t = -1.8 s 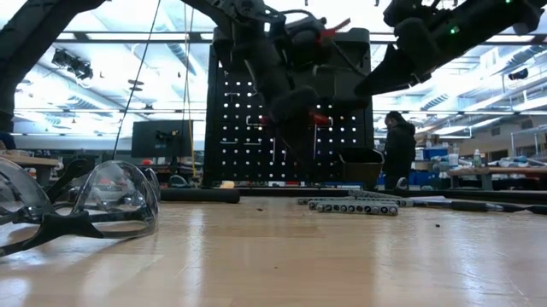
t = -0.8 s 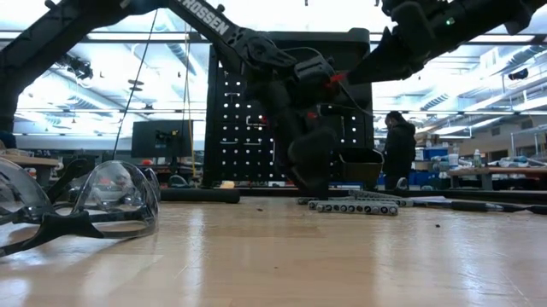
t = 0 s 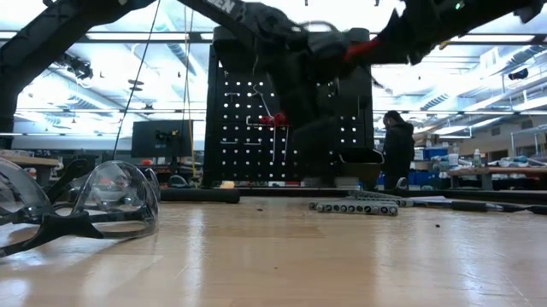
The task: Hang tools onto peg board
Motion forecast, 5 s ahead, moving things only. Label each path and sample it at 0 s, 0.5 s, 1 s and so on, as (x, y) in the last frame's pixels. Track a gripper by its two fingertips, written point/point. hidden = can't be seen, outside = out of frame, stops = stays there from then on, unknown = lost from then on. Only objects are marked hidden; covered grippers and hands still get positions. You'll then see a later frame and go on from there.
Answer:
gray bit holder: (331, 182) (342, 174) (353, 166) (360, 161) (359, 163) (359, 163) hidden hidden hidden hidden hidden
gray bit holder: (381, 198) (381, 198) (381, 198) (381, 198) (381, 198) (381, 198) (381, 198) (377, 198) (369, 197) stops
pen with black grip: (468, 206) (468, 206) (468, 206) (468, 206) (468, 206) (468, 206) (468, 206) (473, 206) (479, 206) stops
robot's left gripper: (329, 180)/(330, 181) (365, 136)/(367, 137) (353, 134)/(356, 135) (348, 143)/(363, 145) (352, 129)/(361, 132) (359, 176)/(360, 184) (380, 176)/(384, 182) (357, 207)/(360, 207) (364, 199)/(364, 199) (363, 182)/(363, 182) (367, 181)/(366, 183)
robot's right gripper: (355, 56)/(358, 62) (378, 38)/(384, 42) (381, 36)/(386, 40) (381, 36)/(386, 39) (383, 42)/(388, 45) (379, 37)/(383, 42) stops

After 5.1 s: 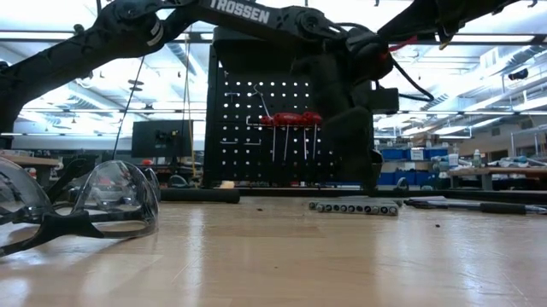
gray bit holder: (369, 200) (359, 200) (360, 195) (366, 173) (369, 154) (366, 152) (363, 151) (363, 152) (363, 156) (363, 160) hidden
robot's left gripper: (370, 181)/(370, 184) (349, 216)/(349, 219) (347, 210)/(346, 212) (366, 170)/(367, 172) (380, 147)/(381, 149) (372, 141)/(373, 143) (364, 138)/(366, 140) (354, 135)/(362, 142) (364, 137)/(372, 143) (366, 139)/(371, 148) (363, 92)/(367, 89)
robot's right gripper: (379, 35)/(382, 40) (379, 35)/(382, 40) (379, 35)/(382, 40) (381, 37)/(386, 41) (400, 19)/(406, 23) outside/(434, 5) (429, 18)/(433, 24) (426, 20)/(430, 26) stops

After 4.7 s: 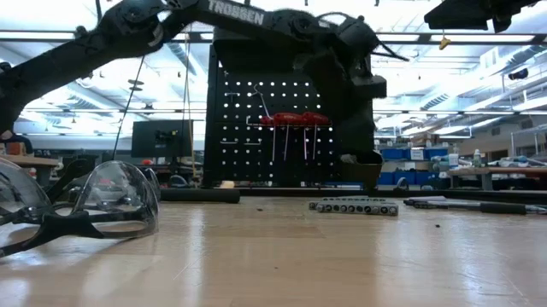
gray bit holder: (357, 208) (357, 208) (357, 208) (357, 208) (357, 208) (356, 208) (356, 187) (356, 133) (354, 123) (357, 143) (360, 157)
robot's left gripper: (359, 137)/(364, 145) (369, 88)/(372, 85) (356, 105)/(359, 105) (299, 93)/(305, 91) (294, 105)/(299, 103) (290, 110)/(294, 106) (288, 113)/(292, 110) (287, 114)/(292, 111) (282, 121)/(287, 119) (280, 123)/(284, 123) (278, 126)/(282, 126)
robot's right gripper: (426, 20)/(430, 26) (426, 25)/(428, 34) (411, 55)/(413, 63) (374, 147)/(373, 156) (379, 190)/(377, 194) (388, 232)/(390, 227) (386, 224)/(385, 221) (378, 136)/(380, 136) (368, 128)/(373, 126) (361, 152)/(367, 149) (361, 143)/(369, 139)

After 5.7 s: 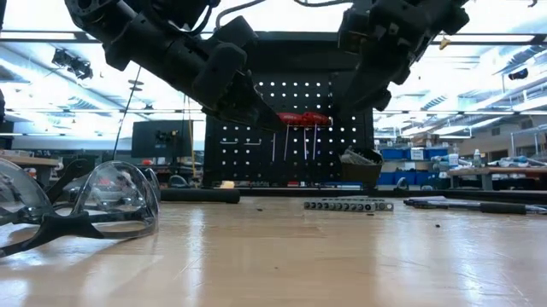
gray bit holder: (340, 206) (340, 206) (340, 206) (334, 207) (329, 207) stops
gray bit holder: (359, 204) (359, 204) (359, 204) (351, 200) (349, 183) (352, 157) (356, 132) (361, 158) (362, 159) hidden hidden
robot's left gripper: (278, 129)/(282, 128) (278, 129)/(282, 128) (277, 131)/(281, 130) (277, 130)/(281, 129) (276, 133)/(279, 132) (275, 133)/(279, 132) (275, 132)/(279, 131) (274, 133)/(277, 132) (273, 135)/(276, 134) (274, 134)/(276, 133) (264, 152)/(265, 152)
robot's right gripper: (345, 105)/(342, 118) (394, 194)/(390, 196) (384, 198)/(375, 194) (386, 230)/(378, 225) (376, 198)/(373, 197) (387, 134)/(389, 132) (371, 143)/(375, 141) (366, 158)/(375, 152) (363, 129)/(371, 126) (370, 170)/(364, 165) (354, 189)/(342, 183)

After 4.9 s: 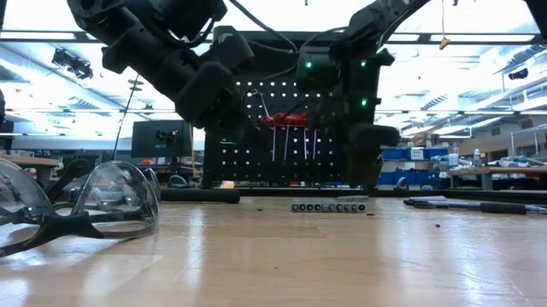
gray bit holder: (329, 207) (329, 207) (329, 207) (329, 207) (329, 207) (329, 207) (329, 207) (332, 208) (335, 196) (332, 167) (347, 111)
gray bit holder: (352, 200) (346, 199) (341, 199) (336, 199) stops
robot's left gripper: (264, 151)/(265, 151) (271, 144)/(271, 142) (269, 145)/(268, 141) (266, 147)/(266, 145) (267, 147)/(266, 144) (266, 147)/(266, 144) (239, 113)/(240, 111) (214, 118)/(217, 118) (205, 114)/(210, 114) (206, 113)/(211, 113) (208, 111)/(213, 110)
robot's right gripper: (354, 187)/(344, 182) (359, 209)/(347, 204) (354, 204)/(351, 202) (351, 138)/(351, 138) (352, 113)/(352, 116) (360, 119)/(360, 122) (341, 164)/(335, 167) (345, 201)/(336, 197) (356, 233)/(350, 230) (345, 166)/(342, 167) (359, 118)/(361, 114)

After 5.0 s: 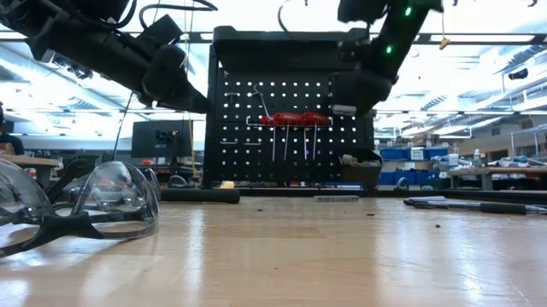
gray bit holder: (347, 111) (359, 159) (360, 161) (360, 161) hidden hidden (360, 161) (360, 161) hidden hidden (360, 161)
gray bit holder: (336, 199) (336, 199) (336, 199) (336, 199) (336, 199) (336, 199) (344, 200) (344, 200) (344, 200) (345, 179) (346, 165)
robot's left gripper: (208, 111)/(213, 110) (208, 111)/(213, 110) (211, 112)/(214, 110) (216, 103)/(219, 100) (212, 109)/(215, 108) stops
robot's right gripper: (359, 118)/(361, 114) (356, 150)/(362, 143) (337, 131)/(341, 129) (331, 175)/(327, 170) (334, 207)/(328, 204) (336, 214)/(331, 211) (334, 132)/(334, 132) (354, 171)/(351, 172) (346, 205)/(343, 203) (350, 210)/(348, 209) (351, 145)/(350, 144)

